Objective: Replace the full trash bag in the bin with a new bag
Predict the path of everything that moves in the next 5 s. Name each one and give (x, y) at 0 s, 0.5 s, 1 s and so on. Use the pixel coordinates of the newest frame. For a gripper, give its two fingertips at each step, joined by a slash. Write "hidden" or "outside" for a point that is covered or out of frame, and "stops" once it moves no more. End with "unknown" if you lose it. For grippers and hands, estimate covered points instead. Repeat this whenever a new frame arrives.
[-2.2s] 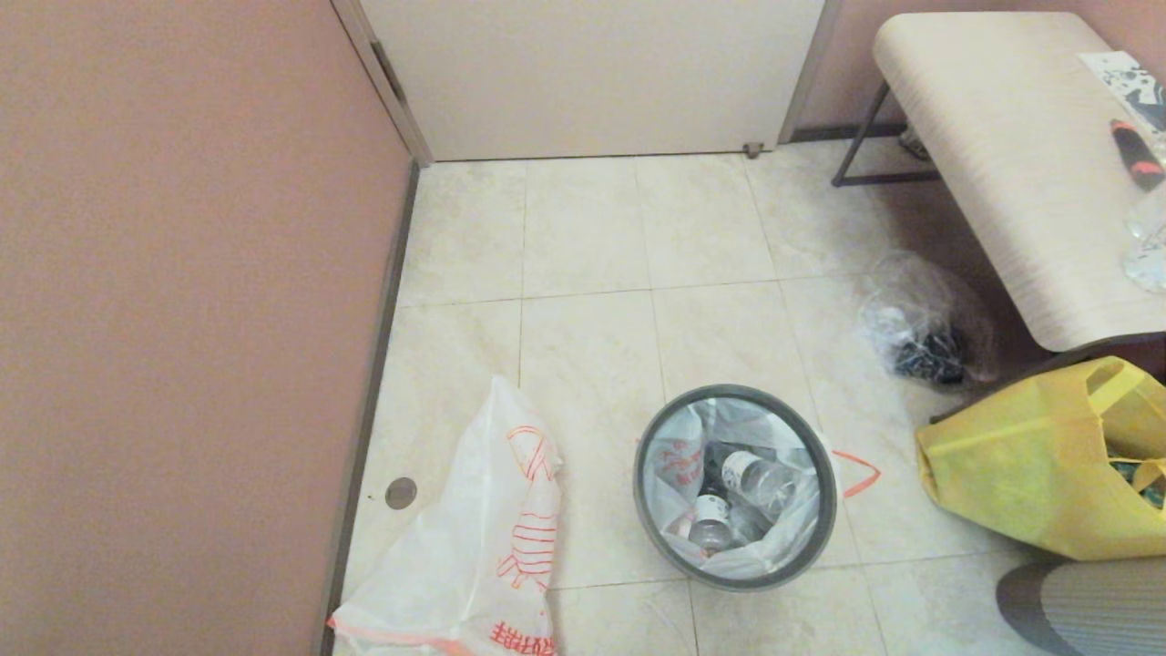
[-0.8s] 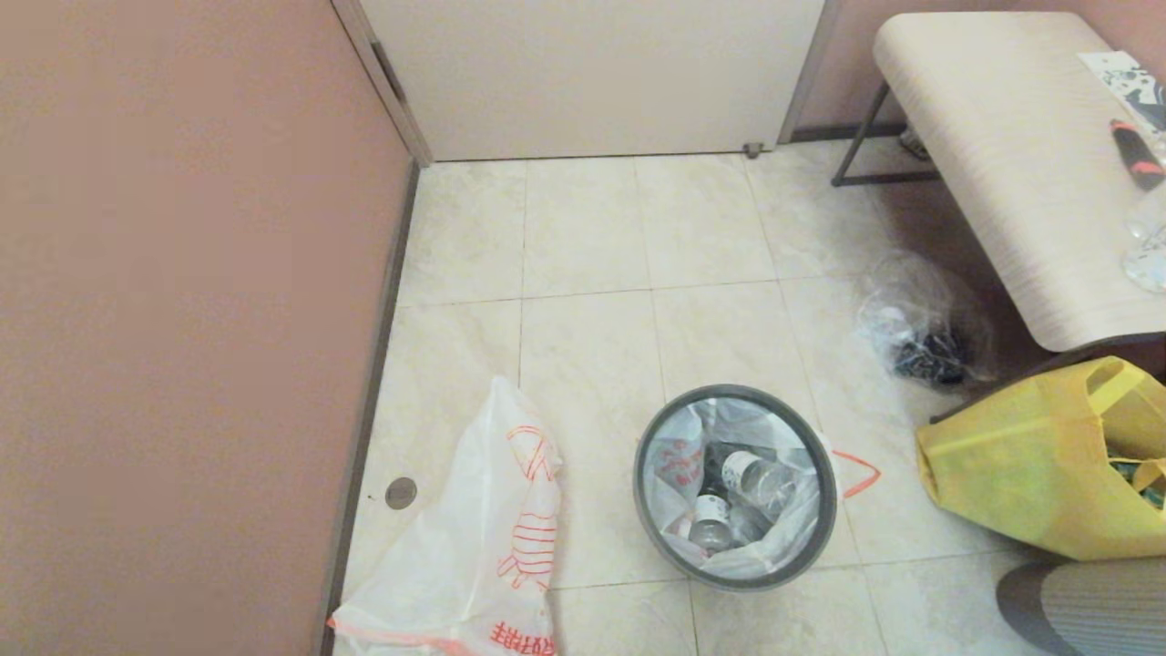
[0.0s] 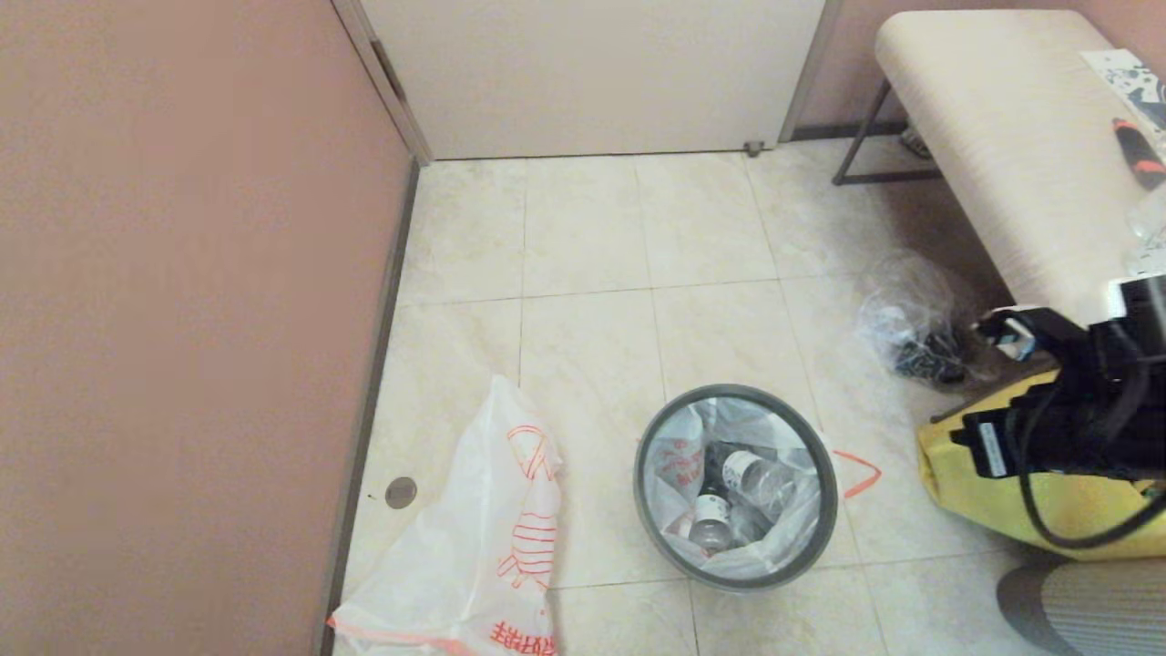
gray bin rim ring: (734, 487) (734, 487) (734, 487) (736, 491) (735, 489) (820, 537) (937, 602) (984, 634) (952, 622) (875, 594) (831, 617)
robot's right gripper: (954, 431)/(955, 431) (847, 460)/(849, 460) (812, 471)/(856, 461) (833, 470)/(835, 470) (830, 457)/(833, 456) (868, 454)/(871, 454) (1049, 547)/(1053, 546) outside (1057, 602)/(1061, 601) (963, 567)/(978, 563) (941, 564)/(993, 551)

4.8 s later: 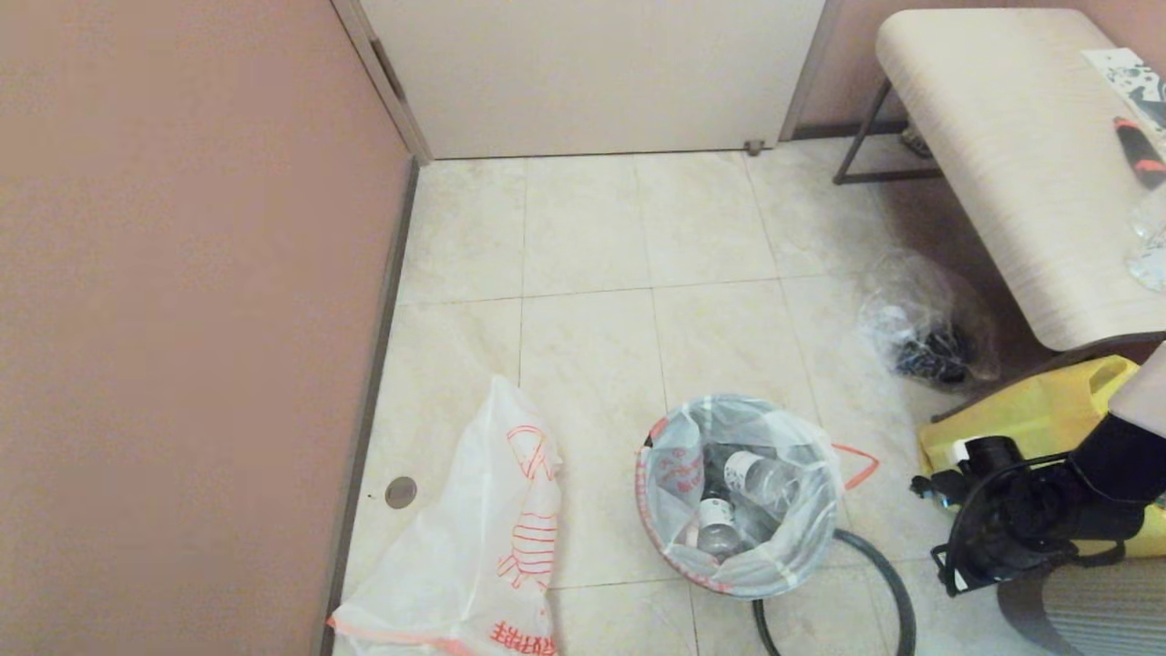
robot's right gripper: (949, 579)/(991, 566) (933, 511)/(945, 509) (878, 448)/(911, 445) (848, 464)/(902, 458) (839, 457)/(879, 456) (868, 453)/(869, 453) (846, 454)/(848, 454) (802, 462)/(803, 462) (764, 474)/(765, 473) (734, 486)/(735, 486) (721, 473)/(722, 473)

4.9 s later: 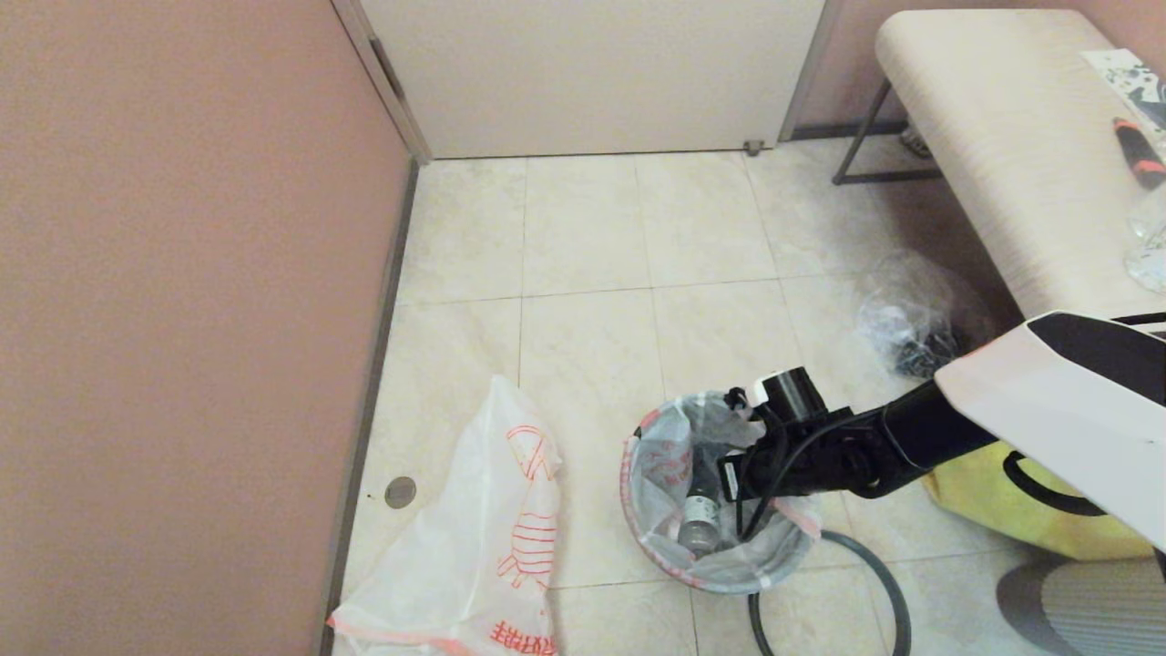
white drawstring bag with bottles: (720, 492) (709, 482) (708, 482) (706, 485) (704, 488) (701, 482) (696, 469) stops
black round trash bin: (718, 492) (708, 482) (707, 482) (705, 485) (703, 488) (699, 482) (694, 469) stops
robot's right gripper: (730, 477)/(731, 477) (722, 460)/(723, 460) (728, 476)/(729, 476) (723, 480)/(724, 480) (711, 472)/(712, 472) (713, 470)/(714, 470) (704, 467)/(705, 467) (714, 486)/(715, 486) (715, 470)/(717, 471) (723, 435)/(725, 435) (731, 391)/(733, 392)

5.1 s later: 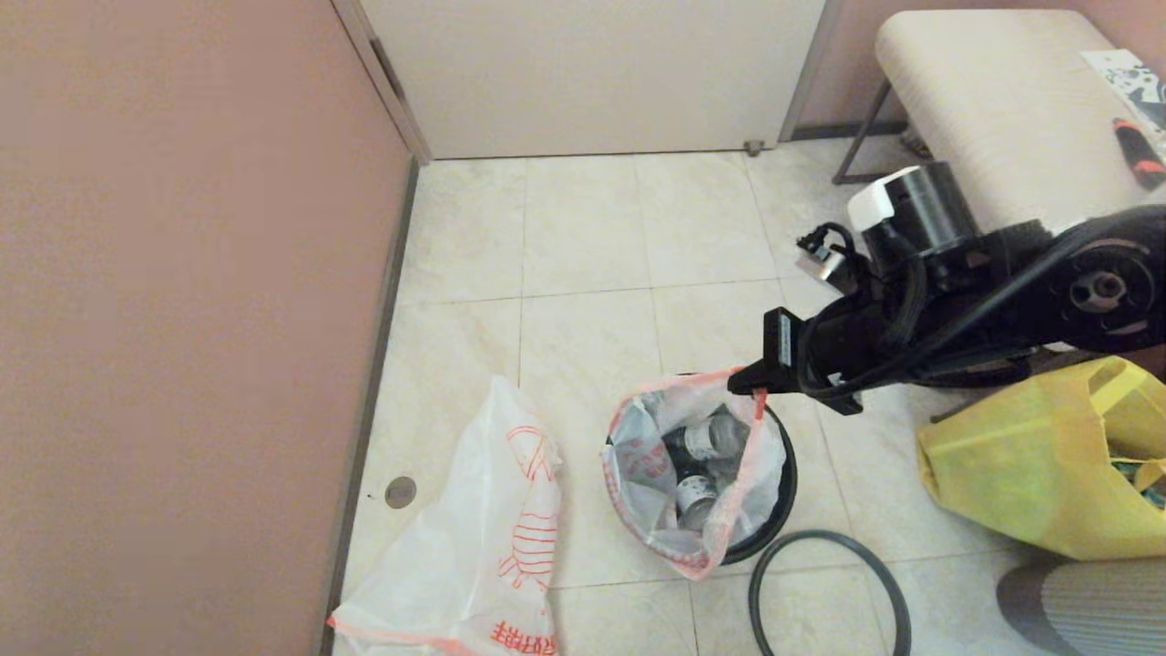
white drawstring bag with bottles: (692, 468) (701, 439) (774, 346) (917, 264) (871, 264) (821, 336) (824, 357) stops
robot's right gripper: (732, 382)/(734, 383) (750, 245)/(751, 246) outside outside outside (898, 248)/(899, 248) (874, 295)/(908, 294) (917, 283)/(990, 276) (940, 282)/(1017, 268) (1082, 255)/(1084, 254) outside

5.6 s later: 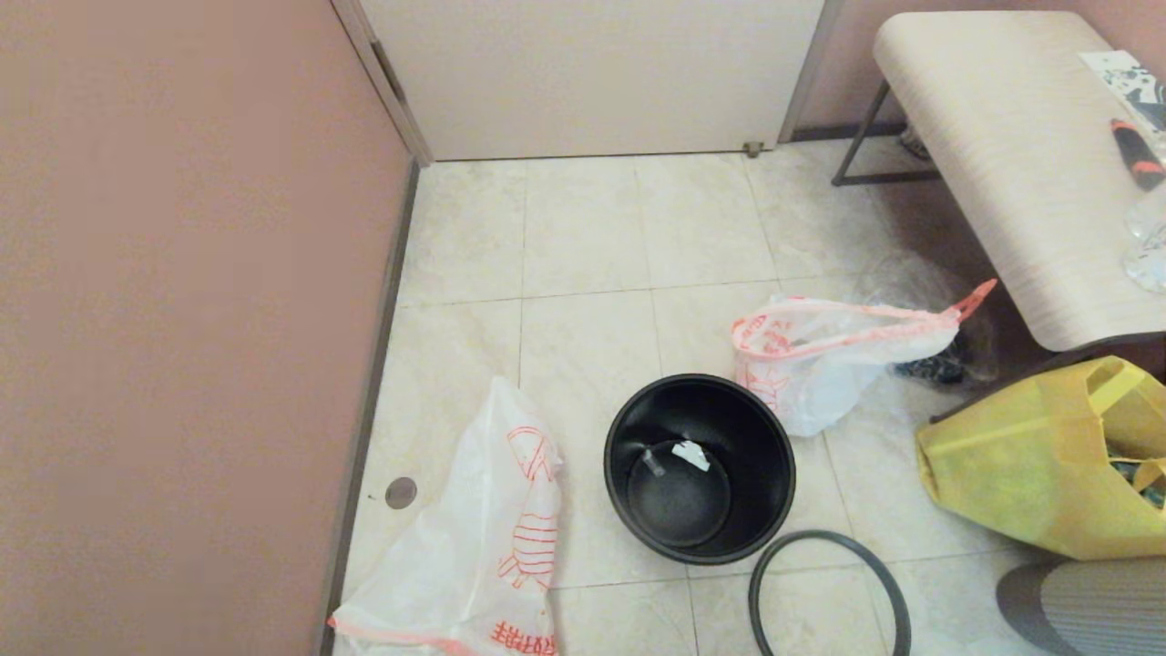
robot's left gripper: outside outside outside outside outside outside (202, 554)/(204, 555) (455, 444)/(456, 444) (497, 383)/(521, 387) (473, 420)/(521, 422) (490, 428)/(527, 432)

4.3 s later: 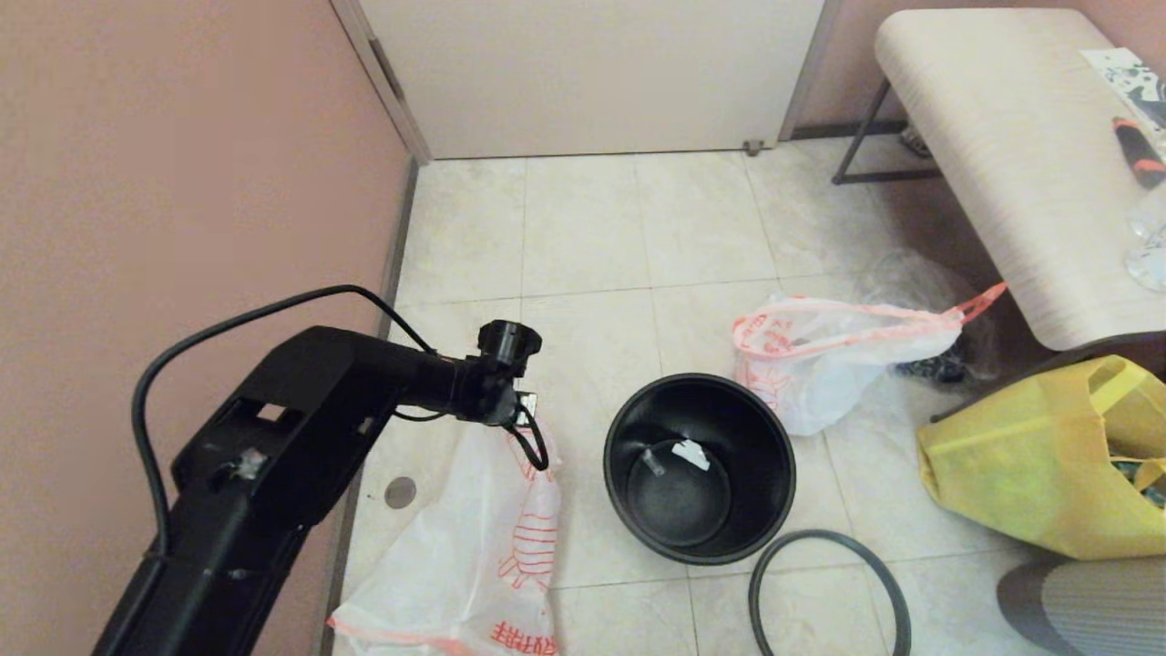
empty white bag with red print: (470, 552) (471, 555) (474, 556) (485, 541) (502, 517) (535, 532) (570, 538) (596, 538) (617, 536) stops
robot's left gripper: (481, 407)/(520, 412) (486, 424)/(536, 427) (507, 431)/(516, 431) (513, 451)/(514, 451) (450, 475)/(451, 475) (436, 495)/(438, 495) (616, 424)/(618, 424) (724, 439)/(725, 439) (722, 456)/(723, 457) (693, 467)/(694, 467) (689, 468)/(689, 469)

